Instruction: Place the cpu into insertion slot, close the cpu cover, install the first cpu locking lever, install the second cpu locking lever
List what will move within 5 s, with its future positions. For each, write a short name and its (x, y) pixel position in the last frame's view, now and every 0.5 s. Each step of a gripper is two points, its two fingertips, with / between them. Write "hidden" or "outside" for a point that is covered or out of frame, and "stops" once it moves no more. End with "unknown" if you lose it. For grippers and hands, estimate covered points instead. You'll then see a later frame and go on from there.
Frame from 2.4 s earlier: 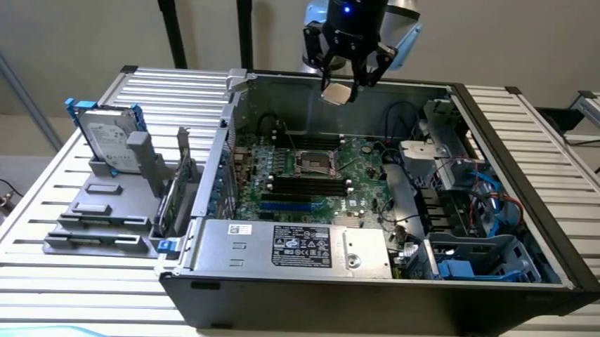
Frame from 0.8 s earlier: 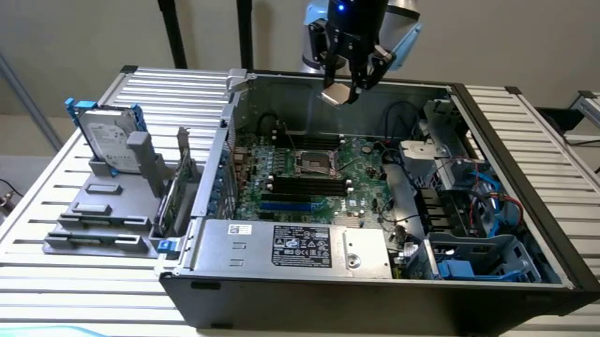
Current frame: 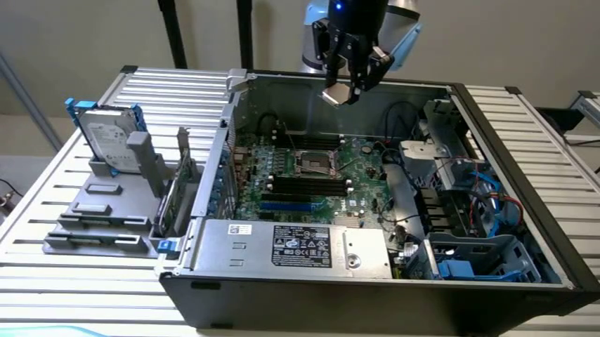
square silver CPU chip: (337, 95) (337, 95) (336, 95) (336, 95) (334, 96) (331, 96) (329, 97) (328, 97) (327, 98) (327, 100) (327, 104)
gripper: (351, 101)/(331, 88) (351, 102)/(333, 88) (351, 103)/(334, 88) (350, 104)/(335, 89) (344, 106)/(331, 90) (338, 106)/(327, 90) (336, 106)/(326, 90) (334, 107)/(326, 91) (333, 108)/(327, 92) (332, 111)/(329, 94) (331, 115)/(329, 98)

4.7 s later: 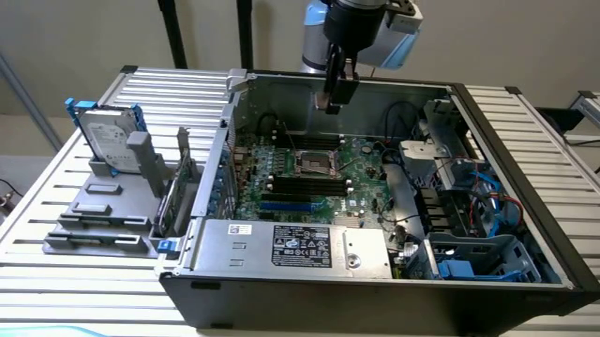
square silver CPU chip: (327, 102) (327, 106) (326, 110) (325, 114) (324, 118) (323, 122) (322, 125) (321, 129) (321, 133) (321, 137) (320, 140)
gripper: (331, 112)/(329, 95) (331, 117)/(328, 100) (330, 121)/(328, 104) (329, 125)/(327, 109) (328, 130)/(326, 113) (327, 134)/(325, 117) (326, 137)/(324, 120) (325, 140)/(324, 124) (324, 145)/(323, 128) (324, 149)/(322, 132) (323, 152)/(322, 135)

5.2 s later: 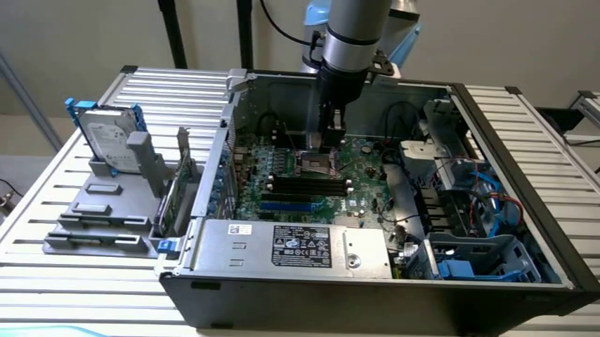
square silver CPU chip: (320, 141) (319, 144) (319, 147) (318, 150) (318, 153) (317, 154) (317, 156) stops
gripper: (323, 153)/(322, 137) (323, 157)/(321, 140) (322, 160)/(320, 143) (321, 163)/(319, 146) (320, 167)/(318, 150) (319, 170)/(318, 153) stops

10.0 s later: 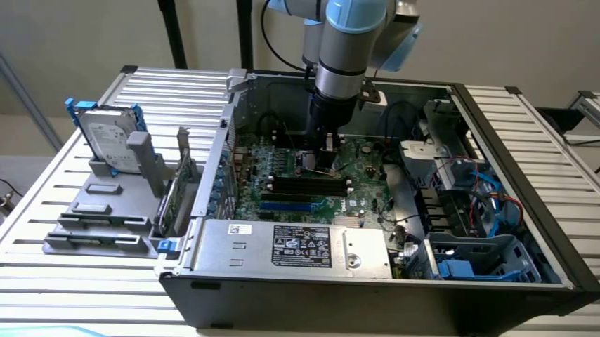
gripper: (318, 176)/(317, 160) (318, 177)/(317, 159) (318, 176)/(317, 158) (318, 171)/(317, 153) (316, 164)/(315, 149) (305, 160)/(305, 151) (293, 156)/(293, 155) stops

